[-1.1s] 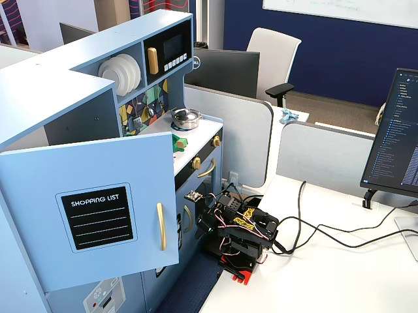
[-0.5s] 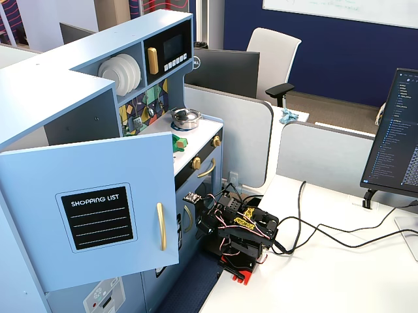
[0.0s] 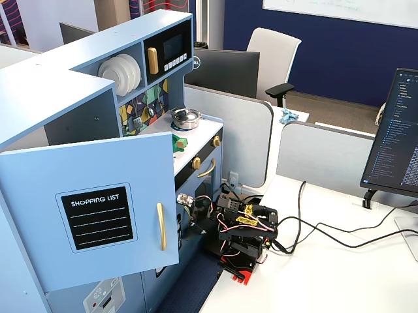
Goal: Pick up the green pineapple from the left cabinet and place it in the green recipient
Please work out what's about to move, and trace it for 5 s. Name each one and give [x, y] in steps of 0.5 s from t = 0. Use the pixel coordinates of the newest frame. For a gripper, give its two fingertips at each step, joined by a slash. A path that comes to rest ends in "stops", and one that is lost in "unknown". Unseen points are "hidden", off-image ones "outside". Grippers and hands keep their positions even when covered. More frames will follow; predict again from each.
black robot gripper: [182, 237]/[185, 239] [158, 222]/[161, 228] [142, 212]/[145, 223] [128, 211]/[132, 224] [118, 212]/[122, 225] [111, 215]/[114, 226] [103, 219]/[106, 228] [103, 218]/[106, 227] [109, 216]/[111, 225] [135, 189]/[137, 198] [138, 167]/[139, 176]

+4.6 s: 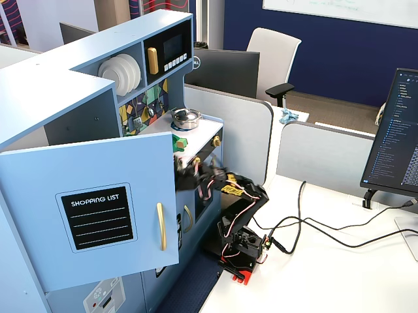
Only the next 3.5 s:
black robot gripper: [141, 183]/[143, 192] [138, 163]/[138, 171] [134, 143]/[132, 151] [131, 127]/[128, 136] [134, 127]/[134, 140] [159, 149]/[157, 161] [184, 212]/[187, 214] [194, 233]/[197, 235]

